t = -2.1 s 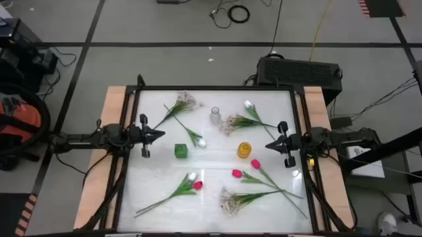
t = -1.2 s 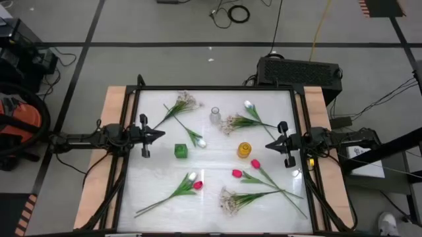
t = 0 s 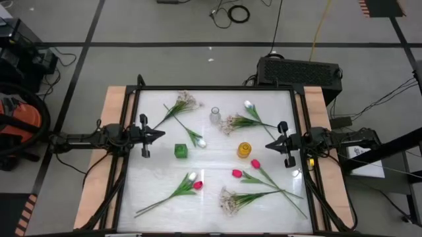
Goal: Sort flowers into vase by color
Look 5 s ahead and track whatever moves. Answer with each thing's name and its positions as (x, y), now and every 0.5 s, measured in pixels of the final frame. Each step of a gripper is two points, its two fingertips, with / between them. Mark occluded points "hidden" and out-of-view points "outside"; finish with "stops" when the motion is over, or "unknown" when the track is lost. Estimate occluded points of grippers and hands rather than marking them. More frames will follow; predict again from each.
robot's right gripper: (265, 146)/(265, 146) (265, 146)/(265, 146) (265, 146)/(265, 146) (265, 146)/(265, 146) (265, 146)/(265, 146) (265, 146)/(265, 146) (265, 146)/(265, 146) (267, 144)/(267, 144) (278, 110)/(278, 110) (255, 108)/(255, 107) (234, 130)/(235, 124)

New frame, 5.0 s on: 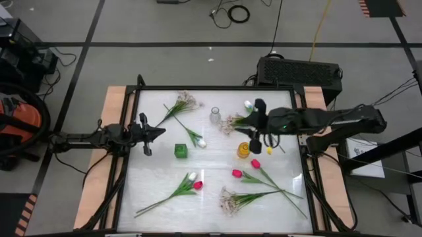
pale pink flower bunch: (181, 106) (181, 106) (181, 106) (181, 106) (181, 106) (181, 106) (181, 106) (181, 106) (182, 105) (182, 93) (193, 92)
robot's left gripper: (166, 131)/(166, 132) (168, 133)/(168, 134) (164, 120)/(164, 120) (165, 103)/(168, 108) (169, 105)/(173, 112) (163, 115)/(167, 122) (161, 116)/(165, 121) (162, 118)/(166, 124) (165, 120)/(165, 120) (169, 110)/(169, 111) (184, 110)/(185, 111)
robot's right gripper: (234, 130)/(235, 124) (230, 137)/(232, 131) (233, 131)/(235, 125) (233, 131)/(235, 125) (232, 130)/(234, 124) (231, 129)/(234, 123) (232, 129)/(234, 123) (232, 129)/(234, 123) (232, 129)/(234, 123) (231, 129)/(234, 123) (215, 127)/(217, 120)

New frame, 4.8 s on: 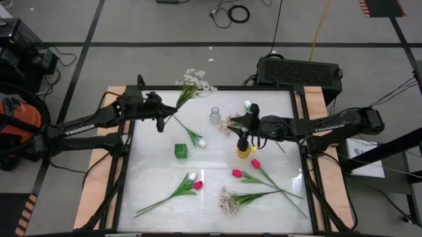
pale pink flower bunch: (189, 90) (198, 96) (204, 98) (205, 100) (217, 96) (231, 92) (236, 93) (229, 102) stops
robot's left gripper: (178, 110)/(178, 110) (191, 115)/(191, 116) (193, 116)/(193, 117) (193, 115)/(193, 116) (191, 110)/(192, 117) (189, 106)/(192, 115) (198, 109)/(200, 117) (211, 104)/(215, 118) (220, 105)/(223, 121) (222, 103)/(224, 117) (226, 106)/(227, 116)
robot's right gripper: (226, 126)/(229, 120) (203, 119)/(206, 108) (190, 117)/(191, 104) (191, 112)/(191, 109) (199, 108)/(199, 108) (231, 100)/(231, 99) (225, 108)/(225, 107) (219, 115)/(219, 115) stops

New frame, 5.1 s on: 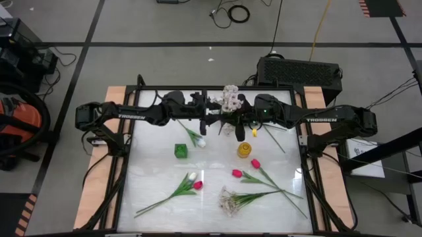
pale pink flower bunch: (229, 104) (226, 102) (220, 94) (210, 75) (210, 74) (208, 71) (214, 76) (215, 79) (213, 84) stops
robot's left gripper: (226, 108)/(226, 115) (226, 112)/(226, 113) (220, 105)/(220, 106) (209, 75)/(209, 76) (211, 82)/(211, 83) (209, 80)/(209, 81) (214, 84)/(214, 84) (214, 87)/(215, 88) (211, 85)/(215, 90) (210, 86)/(213, 91) (205, 85)/(212, 96)
robot's right gripper: (219, 118)/(219, 118) (219, 118)/(220, 115) (223, 119)/(225, 109) (229, 119)/(232, 108) (229, 118)/(232, 109) (229, 118)/(231, 109) (230, 120)/(233, 112) (231, 121)/(234, 112) (231, 121)/(234, 112) (233, 123)/(236, 114) (234, 124)/(237, 115)

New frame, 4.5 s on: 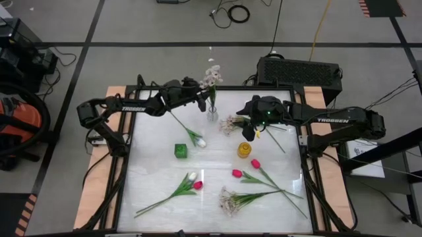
pale pink flower bunch: (241, 123) (241, 123) (241, 123) (241, 123) (241, 123) (241, 121) (241, 110) (234, 102) (219, 123) stops
robot's left gripper: (210, 86)/(213, 91) (206, 85)/(212, 95) (191, 92)/(197, 104) (187, 103)/(193, 115) (189, 106)/(194, 119) (190, 106)/(195, 118) (191, 105)/(196, 117) (191, 100)/(195, 114) (210, 117)/(211, 134) (217, 116)/(219, 133) (222, 123)/(222, 132)
robot's right gripper: (233, 123)/(236, 114) (234, 124)/(237, 115) (239, 128)/(242, 119) (246, 124)/(248, 117) (243, 128)/(244, 119) (243, 123)/(243, 120) (239, 113)/(239, 113) (230, 107)/(230, 106) (215, 126)/(215, 125) stops

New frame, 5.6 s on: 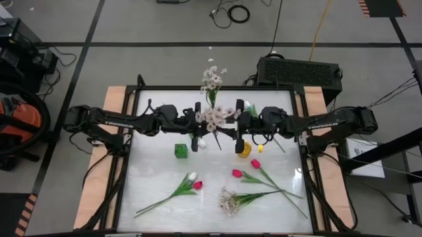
pale pink flower bunch: (215, 120) (198, 113) (187, 104) (191, 94) (195, 88) (196, 87) (197, 89) (199, 93) (200, 97) (198, 98) (197, 99)
robot's left gripper: (220, 127)/(220, 128) (205, 120)/(205, 121) (196, 107)/(196, 108) (200, 95)/(201, 96) (200, 90)/(200, 90) (202, 91)/(202, 92) (203, 90)/(204, 92) (204, 91)/(206, 95) (202, 91)/(207, 101) (197, 92)/(203, 103) (194, 96)/(200, 107)
robot's right gripper: (215, 128)/(216, 122) (226, 124)/(229, 113) (227, 124)/(229, 114) stops

